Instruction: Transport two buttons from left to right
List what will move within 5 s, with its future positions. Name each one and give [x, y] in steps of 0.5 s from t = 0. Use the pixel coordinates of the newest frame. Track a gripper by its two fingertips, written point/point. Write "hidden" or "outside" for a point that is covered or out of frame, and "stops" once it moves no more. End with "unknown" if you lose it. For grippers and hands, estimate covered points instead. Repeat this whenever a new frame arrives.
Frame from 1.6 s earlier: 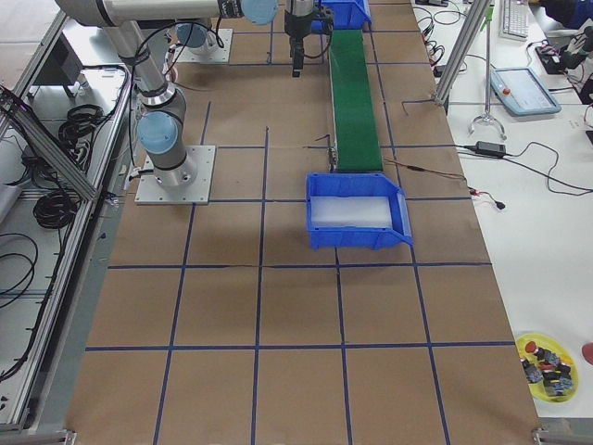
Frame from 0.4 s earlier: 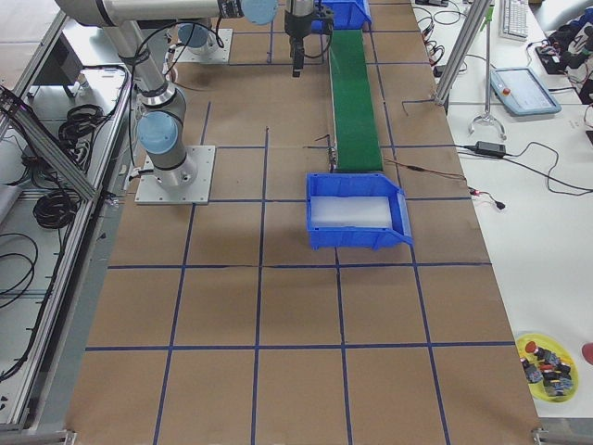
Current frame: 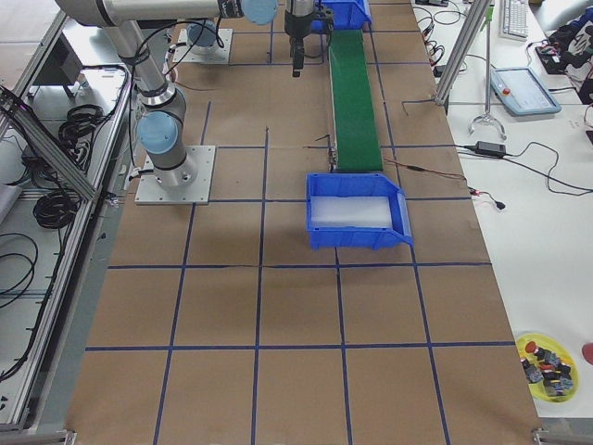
robot's left gripper: outside outside outside outside outside/[319, 8] [317, 4]/[318, 14] [318, 7]/[319, 15] [321, 6]/[321, 10] outside outside outside

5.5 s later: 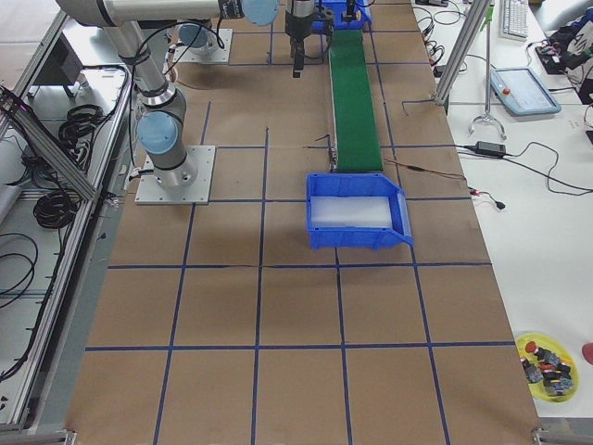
yellow-capped push button: [349, 18] [350, 28] [351, 38] [352, 48] [352, 51] [353, 54] [353, 57] [354, 60] [354, 63] [354, 67] [355, 70]
robot's left gripper: [350, 18]/[350, 24] [352, 38]/[351, 43] [352, 40]/[351, 46] [353, 29]/[353, 42] [348, 7]/[348, 19] outside/[344, 4] outside outside outside outside outside/[336, 0]

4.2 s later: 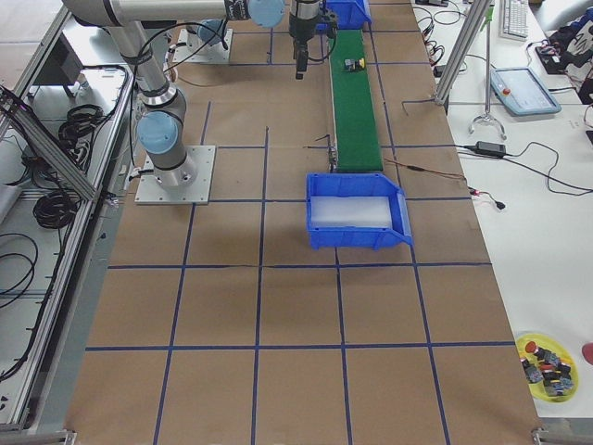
yellow-capped push button: [354, 65] [355, 68] [355, 71] [356, 74] [356, 78] [357, 82] [357, 85] [358, 88] [358, 91] [359, 94] [359, 98]
robot's left gripper: outside outside outside/[336, 5] [337, 4]/[337, 14] [339, 7]/[339, 15] [342, 7]/[341, 11] outside outside outside outside [352, 0]/[354, 4]

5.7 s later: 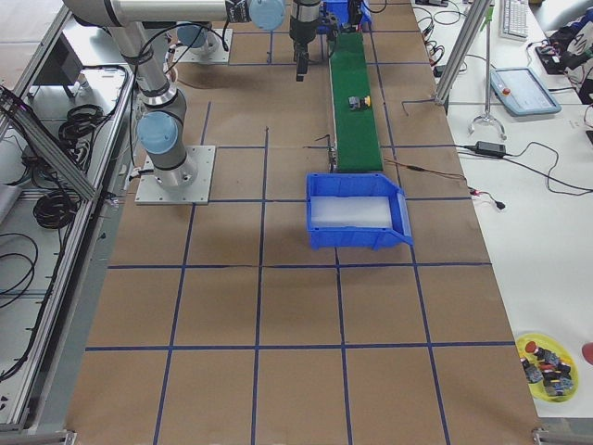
yellow-capped push button: [359, 102] [360, 106] [361, 110] [361, 115] [362, 119] [362, 123] [363, 127] [367, 136] [373, 149] [374, 164] [360, 185]
robot's left gripper: [351, 28]/[353, 32] [350, 40]/[352, 44] [350, 33]/[354, 43] [346, 16]/[351, 27] outside/[336, 5] outside stops
robot's right gripper: [297, 63]/[299, 81] [311, 66]/[313, 84] [337, 77]/[340, 95] [351, 94]/[354, 112] [354, 93]/[355, 114] [359, 105]/[361, 124] [362, 117]/[364, 136] [363, 132]/[364, 141] [378, 138]/[379, 146] [374, 170]/[374, 180] [360, 194]/[360, 205]

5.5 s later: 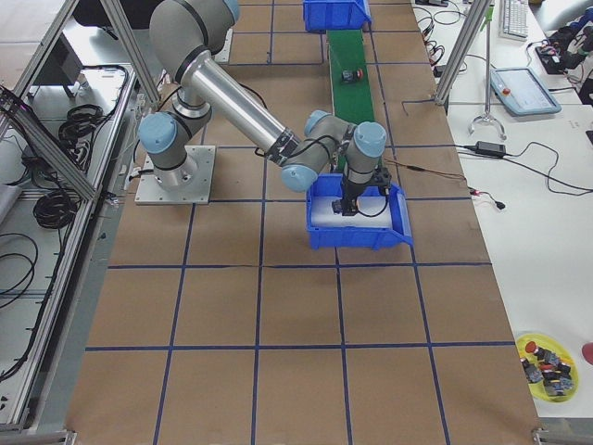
yellow-capped push button: [345, 207] [337, 210] [329, 214] stops
red-capped push button: [352, 75] [353, 79] [353, 83] [354, 87] [354, 91] [355, 95] [355, 99] [356, 103] [357, 107] [357, 112] [357, 116]
robot's right gripper: [344, 206]/[345, 216] [330, 216]/[330, 226] [325, 216]/[325, 226] [328, 209]/[329, 227] [342, 194]/[343, 216] [355, 145]/[354, 167] [354, 87]/[354, 107] [349, 81]/[350, 100] [349, 88]/[350, 107] [353, 97]/[354, 116] [359, 105]/[360, 124]

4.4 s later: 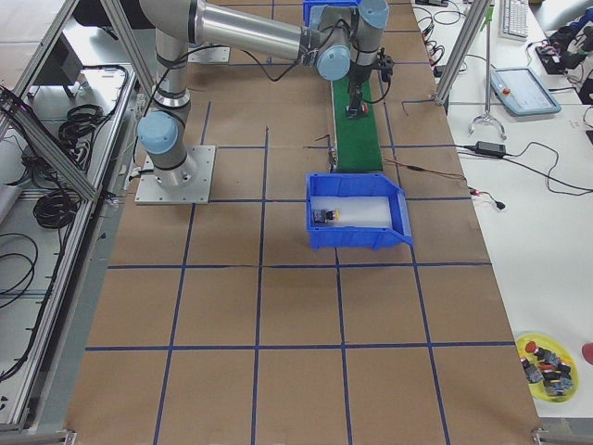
red-capped push button: [357, 110] [357, 115] [357, 120] [359, 124] [362, 129] [366, 133] [369, 147] [371, 171] [373, 195] [371, 208] [367, 212]
robot's right gripper: [351, 94]/[351, 113] [358, 104]/[358, 123] [365, 106]/[365, 126] [364, 113]/[365, 132] [357, 120]/[357, 139] [360, 134]/[361, 142] [371, 138]/[371, 147] [379, 168]/[380, 178] [373, 197]/[374, 208] [367, 208]/[370, 218] [361, 213]/[364, 223]

